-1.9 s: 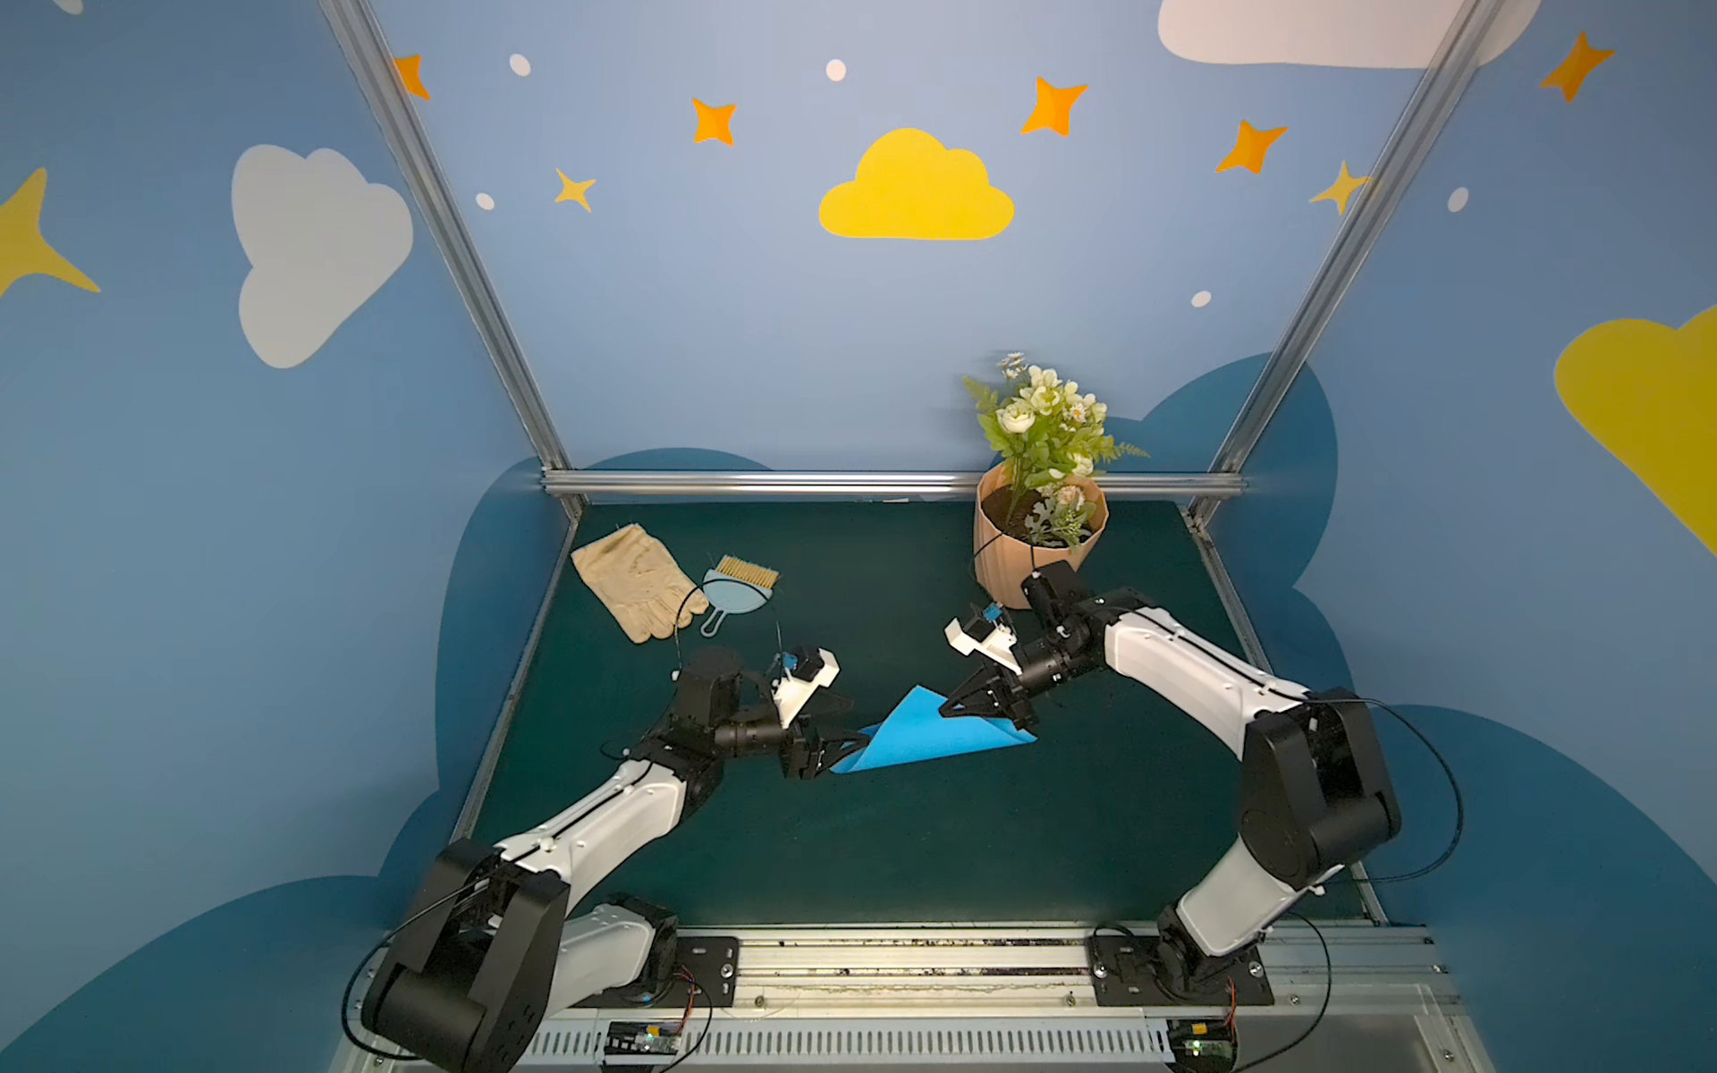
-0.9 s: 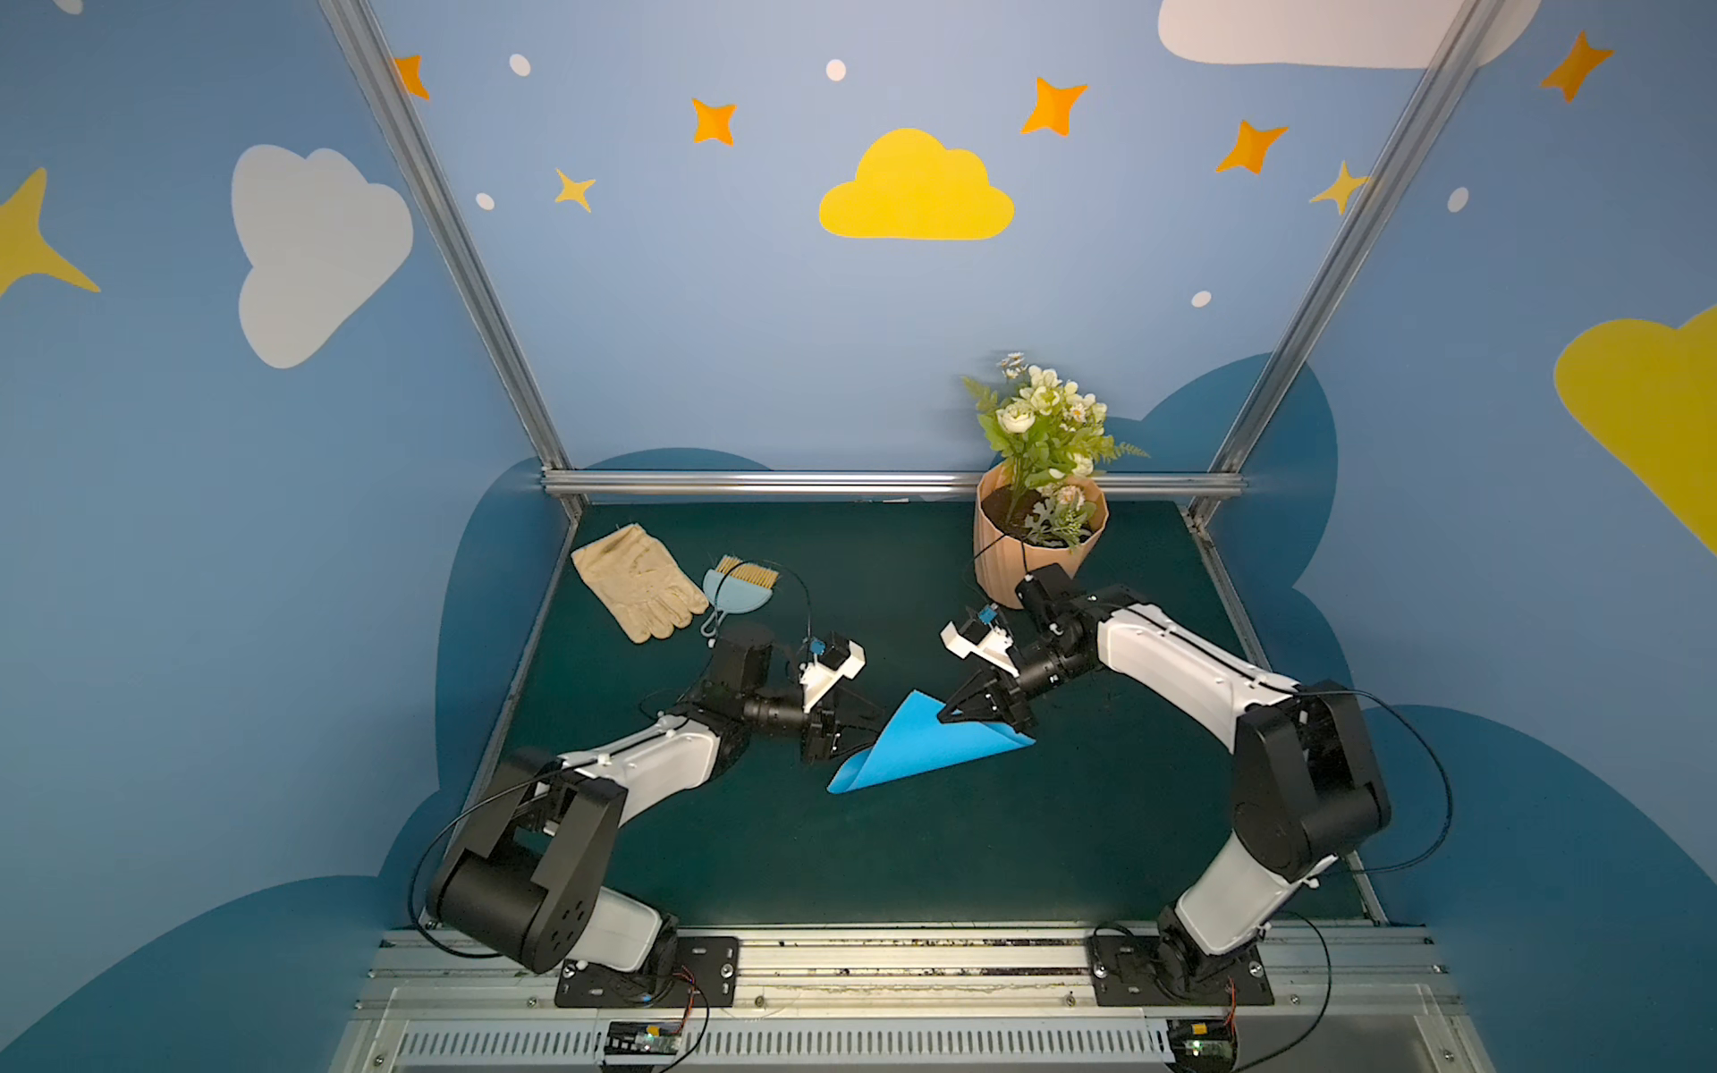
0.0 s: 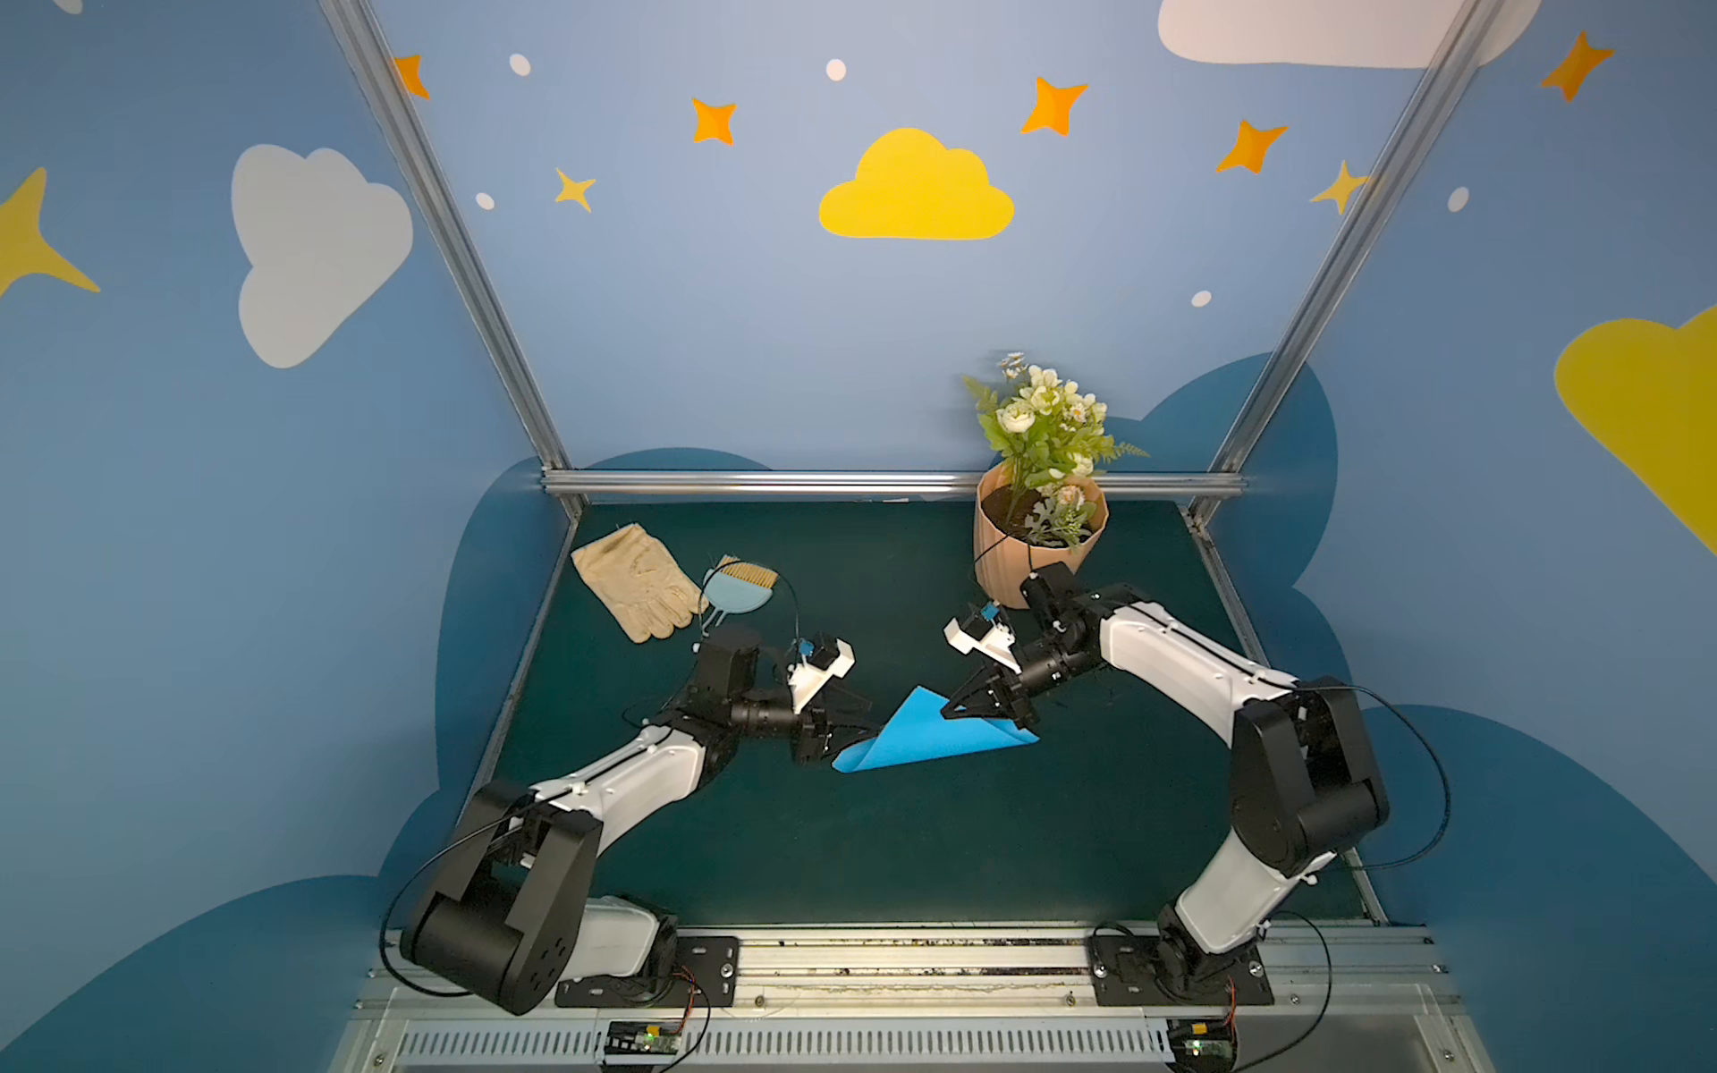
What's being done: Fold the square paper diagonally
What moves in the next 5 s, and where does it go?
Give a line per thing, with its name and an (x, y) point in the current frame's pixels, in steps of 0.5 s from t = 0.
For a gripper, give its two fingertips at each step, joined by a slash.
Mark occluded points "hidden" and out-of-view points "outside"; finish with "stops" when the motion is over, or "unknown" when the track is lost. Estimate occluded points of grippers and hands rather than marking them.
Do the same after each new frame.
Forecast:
blue square paper: (931, 735) (931, 735) (928, 735) (926, 735) (920, 734) (910, 737) (906, 743) (902, 743) (895, 726) (898, 699) (900, 682)
robot's left gripper: (871, 704)/(877, 729) (874, 711)/(880, 734) (868, 710)/(875, 733) (878, 721)/(883, 739) (877, 719)/(882, 735) (849, 722)/(861, 747) (878, 687)/(887, 711) (896, 706)/(898, 714) (896, 689)/(896, 689) (896, 661)/(896, 661) (862, 662)/(862, 661)
robot's right gripper: (943, 714)/(943, 714) (943, 714)/(943, 714) (939, 716)/(939, 716) (936, 710)/(936, 710) (928, 712)/(928, 712) (917, 720)/(917, 720) (909, 726)/(909, 725) (910, 725)/(910, 725) (947, 674)/(950, 657) (960, 633)/(964, 628) (913, 663)/(916, 662)

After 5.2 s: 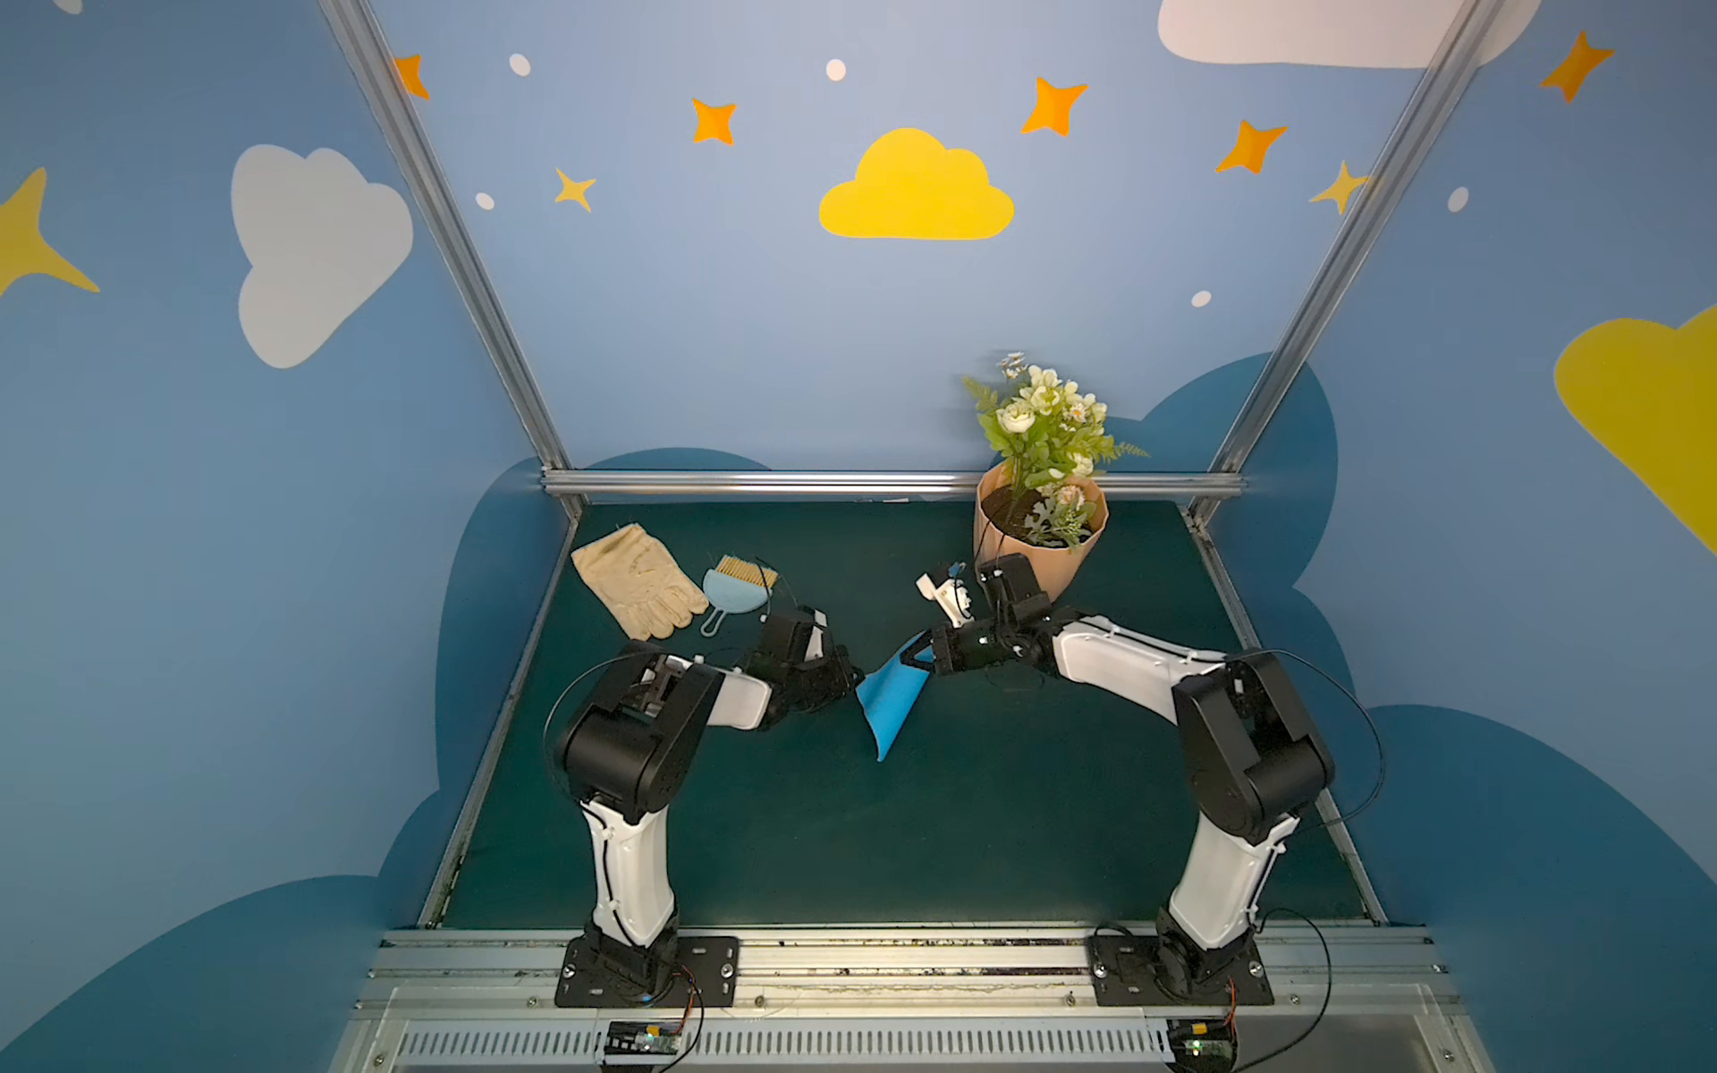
robot's right gripper: (901, 658)/(904, 658) (884, 686)/(886, 686) (892, 705)/(894, 705) (911, 708)/(914, 708) (935, 709)/(937, 709) (946, 686)/(947, 687) (912, 701)/(912, 701) (914, 708)/(914, 709) (927, 685)/(927, 685) (942, 662)/(942, 662) (954, 652)/(954, 652)

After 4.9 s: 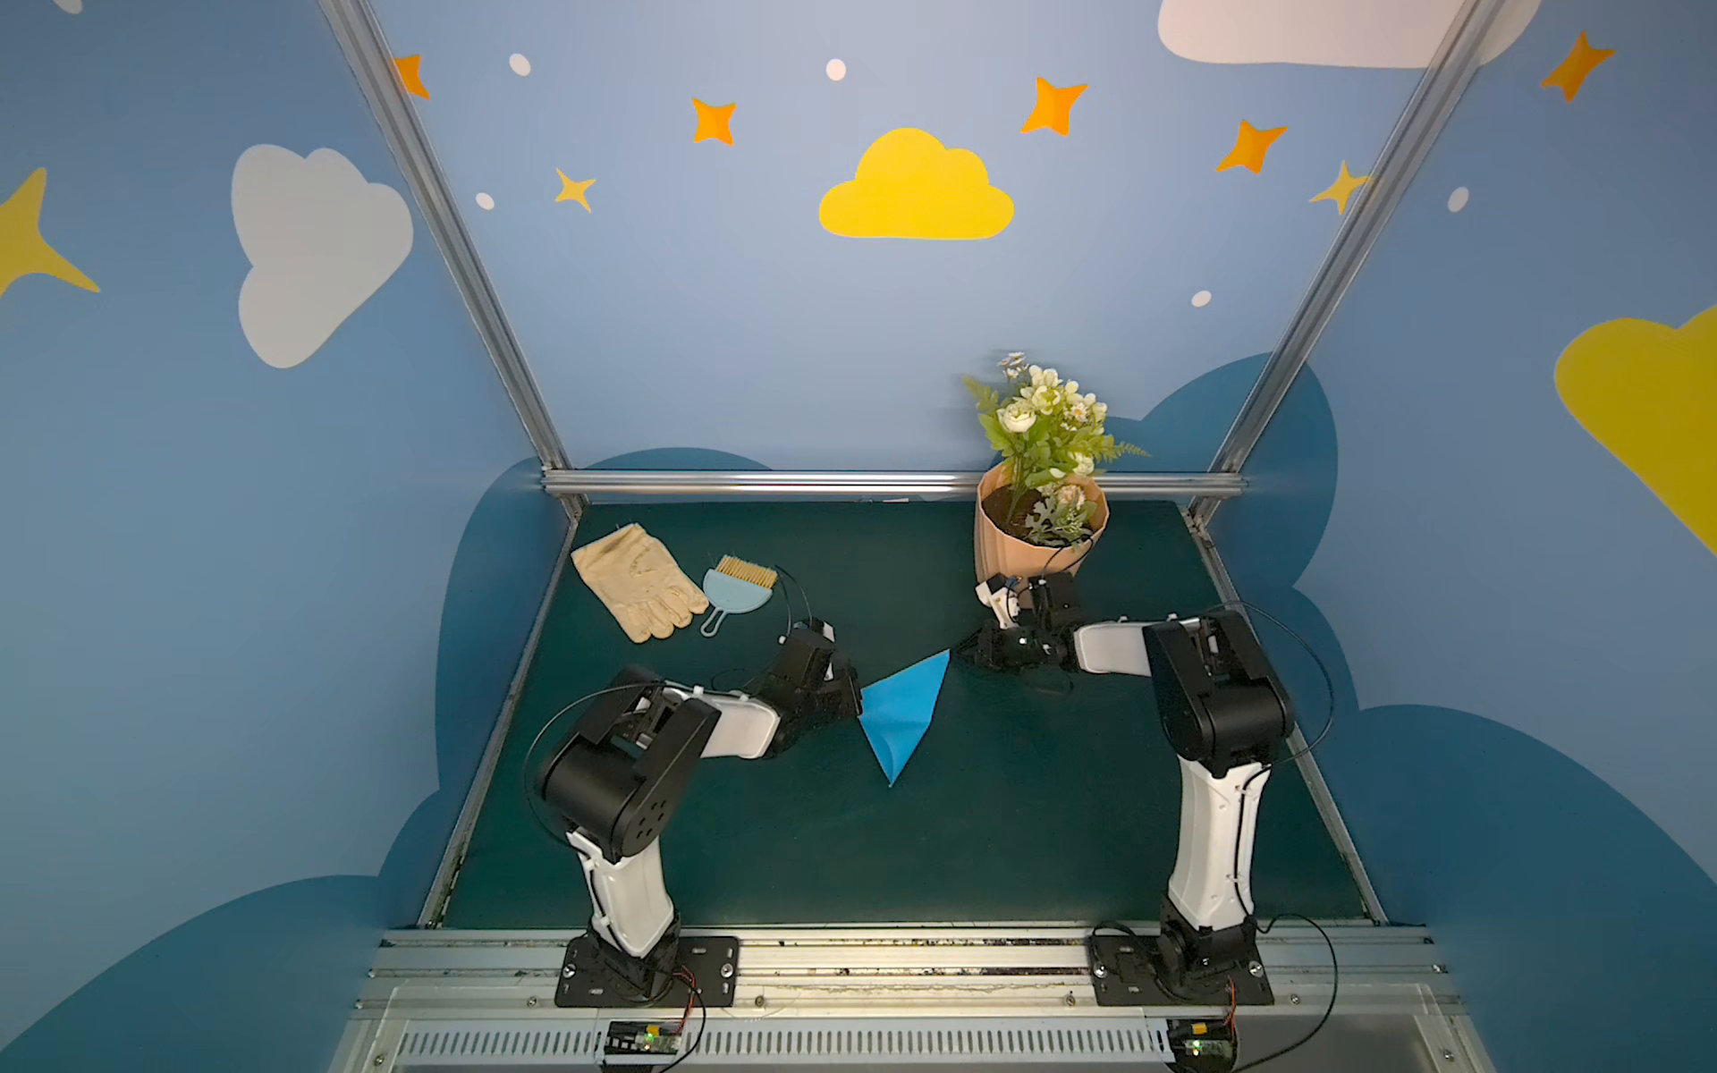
blue square paper: (901, 708) (901, 711) (901, 713) (901, 711) (901, 713) (905, 690) (910, 660) stops
robot's left gripper: (858, 691)/(858, 690) (857, 690)/(858, 690) (858, 691)/(858, 691) (857, 691)/(857, 691) (857, 692)/(857, 692) (859, 661)/(859, 661) (864, 649)/(865, 649) stops
robot's right gripper: (954, 652)/(954, 652) (964, 657)/(964, 657) (932, 662)/(932, 662) (952, 656)/(952, 656) (965, 650)/(965, 651) (958, 640)/(958, 640) (931, 650)/(932, 650) (930, 679)/(930, 679) (927, 696)/(927, 696) (925, 667)/(925, 667) (927, 698)/(927, 698)

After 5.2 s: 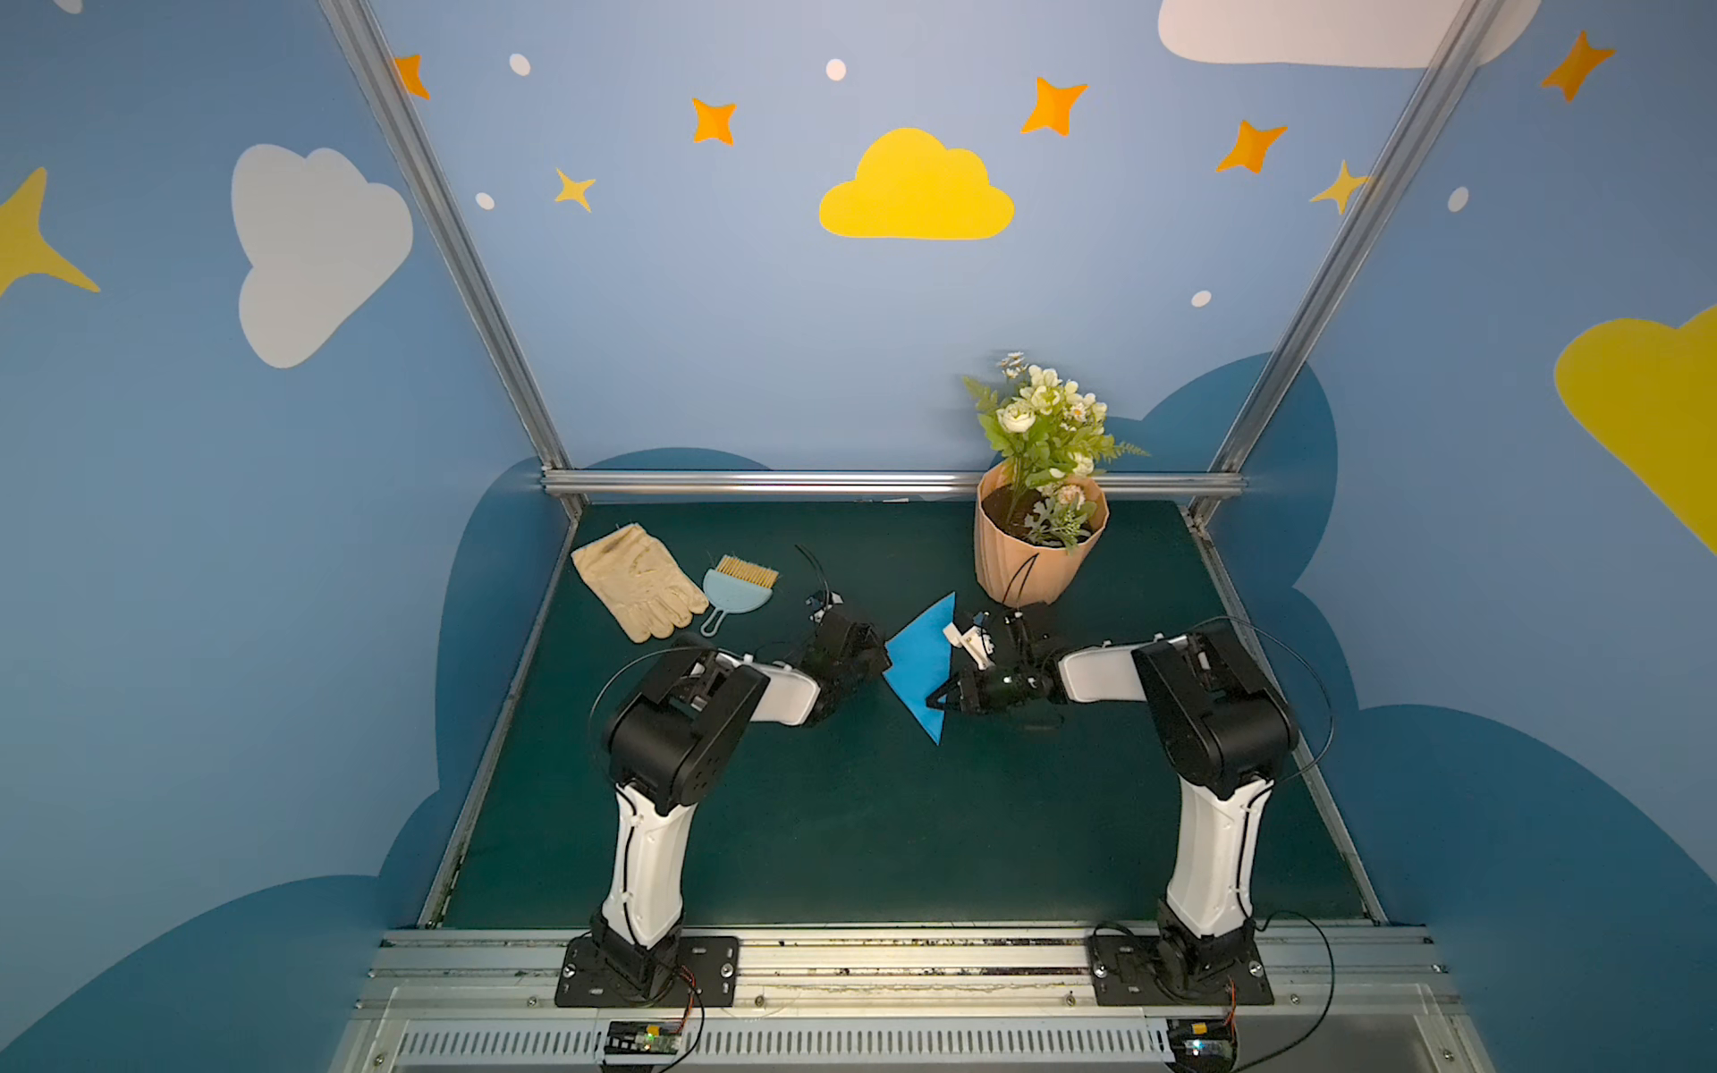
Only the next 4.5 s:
robot's left gripper: (874, 647)/(874, 647) (874, 647)/(874, 647) (874, 647)/(874, 647) (870, 645)/(870, 645) (865, 644)/(879, 639) (837, 607)/(869, 594) (770, 608)/(810, 595) (641, 676)/(700, 648) (575, 733)/(642, 695) (638, 671)/(703, 661)
robot's right gripper: (929, 704)/(929, 704) (938, 721)/(938, 721) (934, 737)/(934, 737) (943, 758)/(943, 758) (997, 677)/(998, 677) (1065, 615)/(1073, 615) (1137, 628)/(1159, 638) (1144, 647)/(1180, 664) (1106, 661)/(1160, 673) (1086, 657)/(1142, 658)

